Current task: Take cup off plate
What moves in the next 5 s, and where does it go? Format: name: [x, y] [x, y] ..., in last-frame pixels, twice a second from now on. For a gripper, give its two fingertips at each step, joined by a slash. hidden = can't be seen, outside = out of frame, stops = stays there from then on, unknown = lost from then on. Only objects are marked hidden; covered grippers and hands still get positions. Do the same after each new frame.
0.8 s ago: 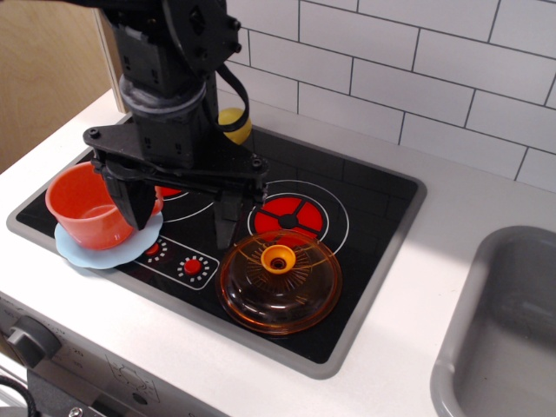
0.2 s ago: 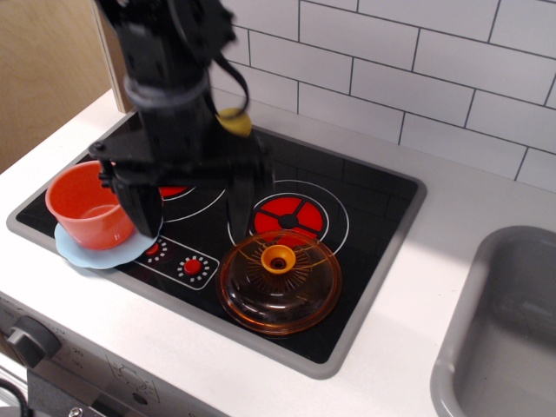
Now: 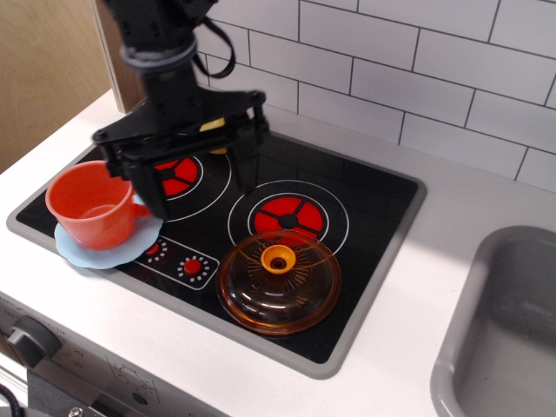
red plastic cup: [96, 205] [96, 205] [96, 205] [96, 205] [96, 204] [98, 200] [99, 197] [150, 166] [211, 160] [261, 165] [288, 171]
black robot gripper: [163, 218]/[248, 193] [170, 208]/[224, 164] [171, 205]/[199, 157] [161, 212]/[173, 182] [156, 214]/[157, 197] [158, 209]/[158, 195] [159, 204]/[160, 194] [203, 181]/[205, 171] [263, 179]/[265, 169] [310, 188]/[313, 178] [336, 201]/[343, 186]

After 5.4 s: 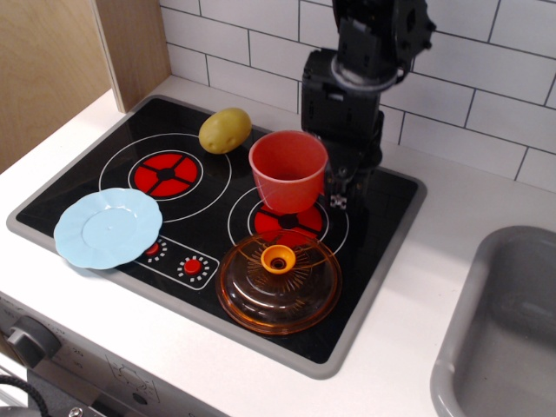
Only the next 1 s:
black robot gripper: [341, 207]/[354, 182] [355, 238]/[386, 183] [344, 271]/[397, 212]

